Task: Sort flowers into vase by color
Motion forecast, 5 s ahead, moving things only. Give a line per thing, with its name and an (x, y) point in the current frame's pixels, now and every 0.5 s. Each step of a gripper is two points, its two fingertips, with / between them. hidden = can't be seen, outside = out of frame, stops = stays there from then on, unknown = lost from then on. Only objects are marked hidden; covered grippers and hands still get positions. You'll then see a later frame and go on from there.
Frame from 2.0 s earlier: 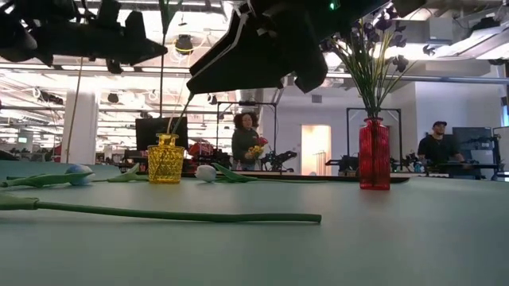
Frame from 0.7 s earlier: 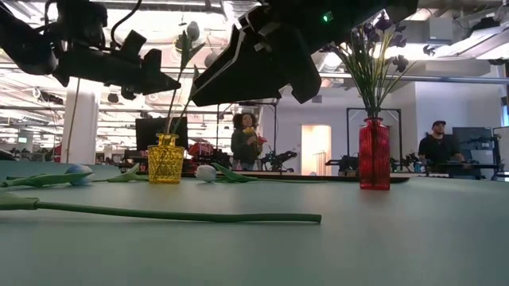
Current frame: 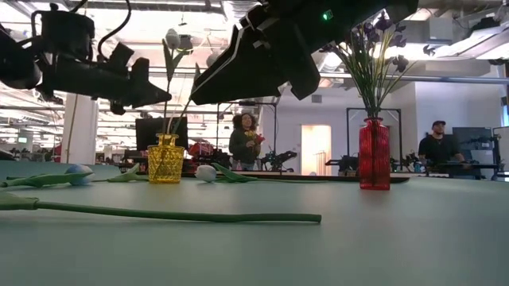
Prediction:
white tulip: (169, 82) (172, 92) (172, 103) (172, 103) (172, 103) (172, 103) (172, 103) hidden (172, 103) stops
red tulip: (131, 213) (131, 213) (131, 213) (131, 213) (131, 213) (131, 213) (131, 213) (127, 202) (124, 148) (218, 54) (282, 23)
robot's left gripper: (172, 99)/(172, 98) (172, 109)/(176, 105) (156, 119)/(159, 112) (143, 106)/(139, 95) (123, 117)/(116, 108) (78, 153)/(61, 142) (125, 128)/(116, 122) (141, 114)/(138, 113) (143, 110)/(139, 111) (144, 109)/(140, 110) (162, 27)/(150, 10)
robot's right gripper: (194, 98)/(199, 86) (193, 94)/(199, 84) (191, 80)/(201, 80) (181, 28)/(197, 53) (174, 29)/(193, 57) (156, 75)/(176, 95) (59, 162)/(110, 164) (71, 234)/(106, 227) (141, 173)/(141, 173) (230, 65)/(231, 65) outside

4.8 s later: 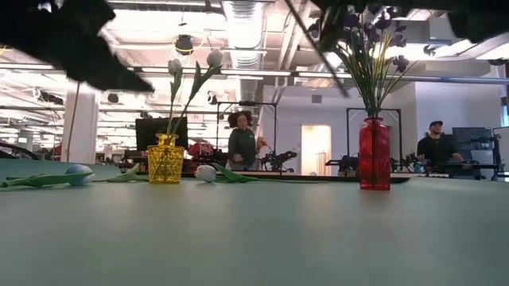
red tulip: (301, 22) (254, 24) (245, 27) (243, 27) (224, 16) (223, 31) (222, 42) (222, 48) (264, 40) (366, 20) (372, 25)
robot's left gripper: (155, 88)/(152, 84) outside outside outside outside (224, 15)/(224, 15) (226, 12)/(226, 12) (225, 17)/(223, 11) (193, 17)/outside (170, 56)/(162, 41) (170, 49)/(160, 32)
robot's right gripper: outside outside outside outside outside/(220, 7) (204, 29)/(214, 48) (207, 36)/(213, 48) (210, 43)/(211, 43) (242, 31)/(242, 32) (363, 14)/(363, 15) (386, 31)/(386, 31)

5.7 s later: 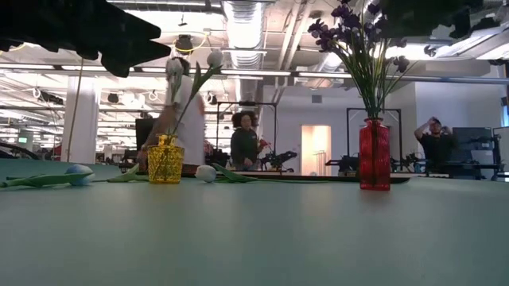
red tulip: (380, 32) (379, 33) (377, 32) (375, 28) (372, 29) (367, 41) (368, 47) (370, 53) (372, 62) (373, 69) (375, 71)
robot's right gripper: (381, 33)/(382, 33) (382, 38)/(383, 38) (381, 44)/(382, 44) (381, 45)/(381, 45) (379, 38)/(380, 39) (369, 54)/(370, 54) (367, 63)/(367, 63) (369, 80)/(370, 80) (369, 90)/(370, 90) (374, 107)/(375, 107) (374, 111)/(377, 112)

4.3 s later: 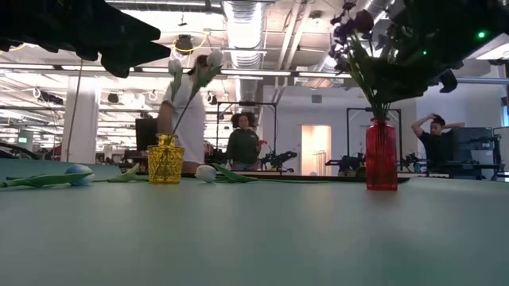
red tulip: (373, 67) (374, 73) (376, 67) (372, 66) (371, 66) (371, 66) (372, 66) (374, 65) (376, 64) (375, 61) (375, 56)
bunch of purple flowers: (367, 64) (367, 66) (359, 64) (351, 69) (349, 71) (349, 71) (351, 70) (355, 66) (359, 61) (362, 58) (365, 55)
robot's right gripper: (374, 102)/(375, 102) (375, 111)/(376, 111) (367, 106)/(373, 106) (360, 109)/(374, 109) (361, 111)/(375, 110) (361, 111)/(375, 111) (363, 112)/(373, 111) (365, 112)/(374, 111) (367, 108)/(375, 107) (371, 108)/(373, 108) (374, 98)/(376, 98)

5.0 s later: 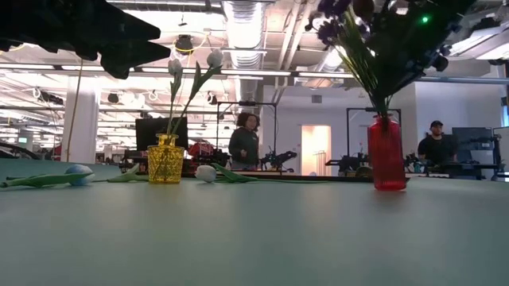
red tulip: (375, 56) (382, 60) (384, 62) stops
bunch of purple flowers: (365, 55) (371, 56) (374, 58) (382, 57) (382, 55) (382, 54) (382, 54) (382, 54) (380, 54) (381, 54) (385, 55)
robot's left gripper: (170, 50)/(160, 34) (169, 51)/(160, 33) (170, 51)/(160, 33) (170, 51)/(160, 33) (176, 45)/(163, 24) (216, 60)/(208, 43) (314, 65)/(324, 50) (372, 126)/(396, 122) (370, 135)/(406, 141) (382, 125)/(415, 119) (388, 136)/(421, 135)
robot's right gripper: (374, 98)/(376, 98) (381, 103)/(388, 103) (384, 106)/(396, 105) (390, 107)/(394, 107) (386, 97)/(394, 97) (388, 101)/(400, 100) (389, 101)/(397, 101) (388, 101)/(397, 101) (385, 101)/(398, 101) stops

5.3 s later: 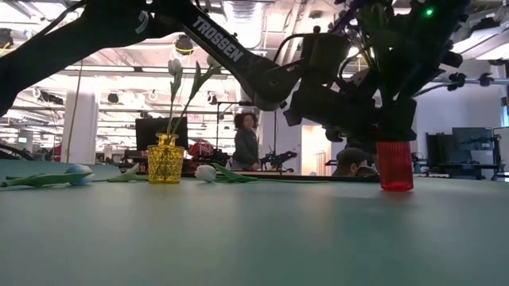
robot's left gripper: (394, 139)/(415, 139) (395, 139)/(414, 140) (403, 139)/(421, 138) (401, 139)/(418, 138) (396, 140)/(417, 139) (384, 146)/(409, 148) (372, 129)/(393, 131) (348, 116)/(361, 121) (288, 58)/(290, 47) outside outside
robot's right gripper: (385, 101)/(399, 103) (393, 87)/(404, 89) (422, 75)/(427, 78) (433, 55)/(439, 60) (420, 13)/(428, 23) (419, 6)/(426, 17) (416, 6)/(423, 16) (416, 7)/(423, 16) outside/(422, 9) outside outside

